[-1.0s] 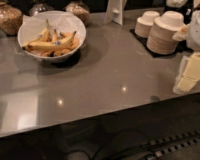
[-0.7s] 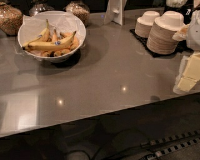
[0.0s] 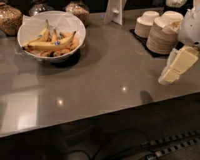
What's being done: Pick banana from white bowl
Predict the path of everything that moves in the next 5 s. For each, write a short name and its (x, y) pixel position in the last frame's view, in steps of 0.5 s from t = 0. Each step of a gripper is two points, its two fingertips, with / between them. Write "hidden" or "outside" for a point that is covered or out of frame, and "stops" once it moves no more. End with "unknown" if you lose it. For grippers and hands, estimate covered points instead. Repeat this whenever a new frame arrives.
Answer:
robot gripper: (162, 82)/(164, 30) (134, 65)/(138, 15) (103, 52)/(107, 4) (95, 51)/(98, 4) (83, 50)/(83, 5) (68, 48)/(63, 6) (59, 50)/(52, 13) (58, 50)/(52, 18) (57, 46)/(53, 28) (58, 47)/(56, 31) (58, 49)/(55, 30)

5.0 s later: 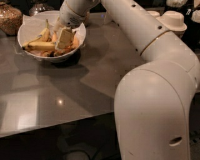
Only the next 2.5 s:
robot gripper: (58, 49)/(55, 30) (58, 46)/(56, 35) (59, 48)/(57, 37) (60, 50)/(58, 38) (60, 50)/(59, 40) (59, 47)/(58, 38)

